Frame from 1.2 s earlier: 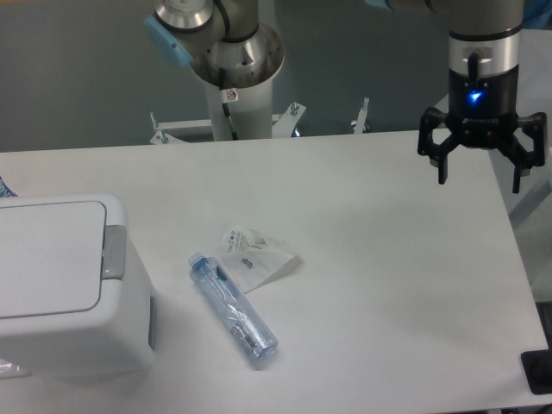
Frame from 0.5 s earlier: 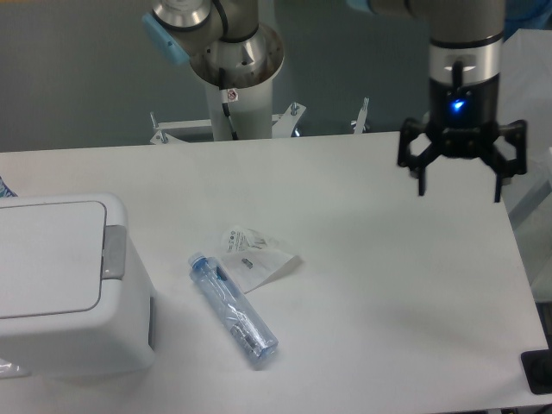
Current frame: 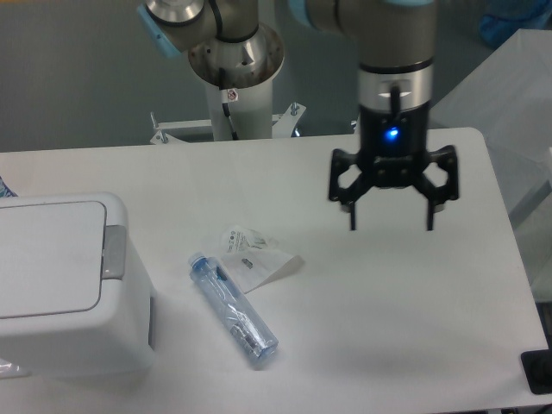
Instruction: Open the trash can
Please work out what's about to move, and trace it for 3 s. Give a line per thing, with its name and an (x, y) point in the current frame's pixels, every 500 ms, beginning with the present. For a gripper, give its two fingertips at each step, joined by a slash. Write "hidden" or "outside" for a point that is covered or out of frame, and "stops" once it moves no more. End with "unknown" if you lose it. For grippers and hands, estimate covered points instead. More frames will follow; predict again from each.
gripper: (425, 227)/(355, 227) (340, 249)/(269, 256) (259, 261)/(185, 265) (208, 267)/(136, 268) (194, 267)/(124, 267) stops

